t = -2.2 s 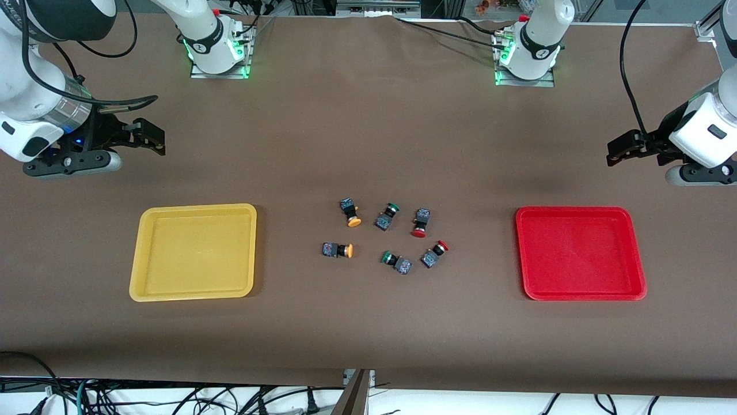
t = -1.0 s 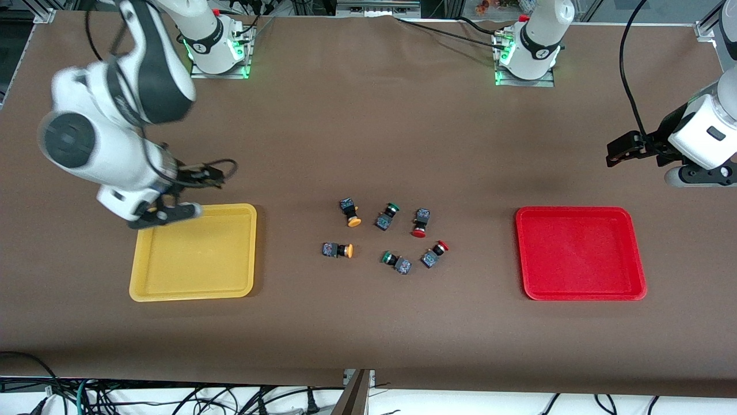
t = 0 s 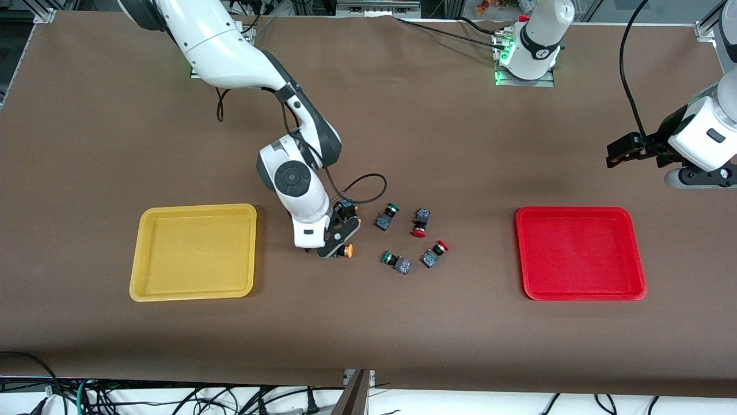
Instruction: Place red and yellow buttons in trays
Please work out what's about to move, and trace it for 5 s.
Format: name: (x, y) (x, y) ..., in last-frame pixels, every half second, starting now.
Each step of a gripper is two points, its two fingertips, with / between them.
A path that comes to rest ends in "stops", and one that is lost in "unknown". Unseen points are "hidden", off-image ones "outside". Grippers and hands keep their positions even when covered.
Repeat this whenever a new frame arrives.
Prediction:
yellow push button: (337, 250) (337, 250) (336, 251) (331, 255) (306, 256) (254, 255) (197, 253) (196, 256) (195, 252) hidden (195, 252)
robot's left gripper: (609, 163)/(655, 162) (609, 163)/(655, 162) (609, 163)/(655, 162) (604, 166)/(649, 166) (527, 186)/(568, 192) (478, 213)/(513, 222) (429, 227)/(460, 239) (426, 245)/(456, 258) (426, 250)/(455, 264) stops
robot's right gripper: (317, 246)/(340, 225) (319, 258)/(340, 235) (320, 262)/(340, 240) (317, 264)/(330, 251) (299, 264)/(311, 251) (235, 258)/(250, 246) (177, 258)/(193, 247) (174, 261)/(192, 249) (196, 257)/(220, 245) (242, 243)/(265, 235) (290, 231)/(315, 226)

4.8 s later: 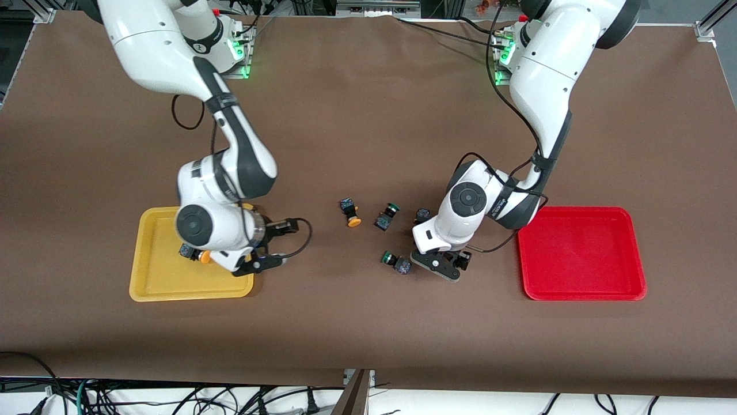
yellow push button: (350, 212) (350, 212) (350, 212) (350, 212) (350, 212) (349, 213) (318, 223) (253, 237) (233, 238) stops
red push button: hidden hidden hidden hidden (539, 264) (575, 254) (593, 232) (606, 229) (605, 235) (605, 241) (604, 244)
robot's left gripper: (423, 252)/(451, 266) (427, 255)/(444, 264) (434, 266)/(447, 272) (485, 283)/(499, 287) (534, 270)/(549, 273) (567, 258)/(582, 260) (585, 235)/(600, 236) (597, 233)/(611, 233) (597, 238)/(610, 237) (598, 246)/(612, 245) (596, 250)/(614, 249)
robot's right gripper: (267, 236)/(292, 229) (305, 228)/(330, 224) (328, 218)/(352, 217) (330, 209)/(355, 210) (335, 206)/(361, 207) (338, 207)/(355, 208) (311, 217)/(327, 216) (242, 235)/(259, 231) (214, 237)/(239, 232) (209, 242)/(242, 235) (188, 209)/(225, 203)

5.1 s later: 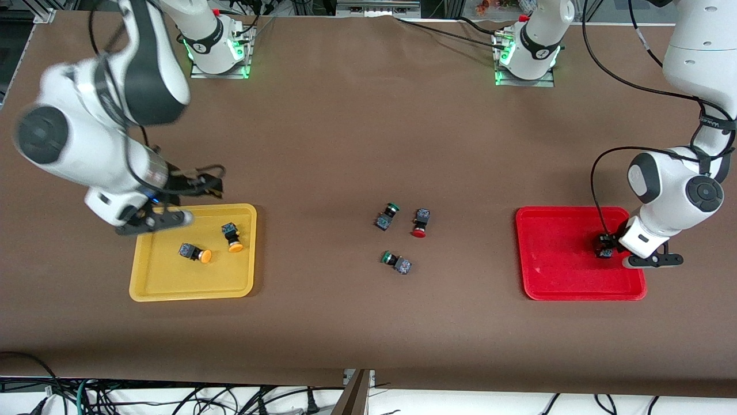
red push button: (420, 222) (420, 222) (420, 222) (420, 222) (420, 222) (420, 222) (427, 230) (437, 241) (461, 245) (498, 243) (536, 240)
robot's left gripper: (596, 251)/(616, 250) (576, 258)/(609, 260) (508, 252)/(540, 261) (441, 230)/(472, 239) (406, 210)/(435, 219) (406, 210)/(435, 219) (406, 214)/(431, 222) (416, 223)/(429, 227) (476, 253)/(490, 255) (553, 253)/(567, 255) (552, 241)/(565, 242)
robot's right gripper: (181, 203)/(219, 196) (118, 151)/(160, 144) (101, 154)/(146, 147) (97, 162)/(144, 154) (90, 162)/(138, 154) (91, 161)/(139, 153) (94, 162)/(141, 154) (105, 161)/(150, 152) stops

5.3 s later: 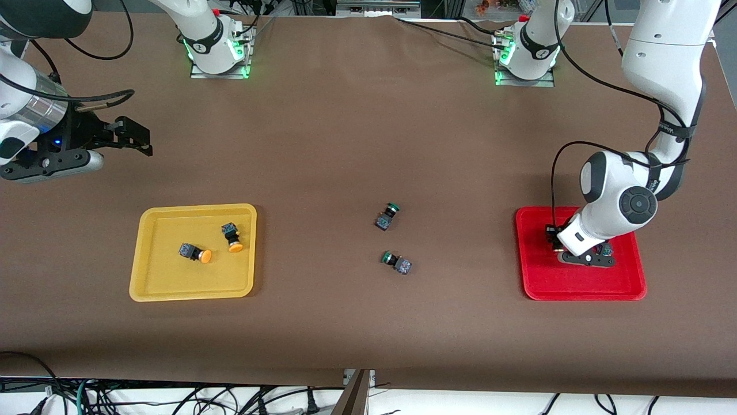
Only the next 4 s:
robot's left gripper: (549, 239)/(562, 241) (546, 241)/(564, 243) (560, 244)/(597, 249) (588, 215)/(631, 218) (603, 175)/(648, 173) (608, 154)/(654, 151) (607, 154)/(652, 150) (603, 158)/(648, 154) (606, 163)/(651, 159)

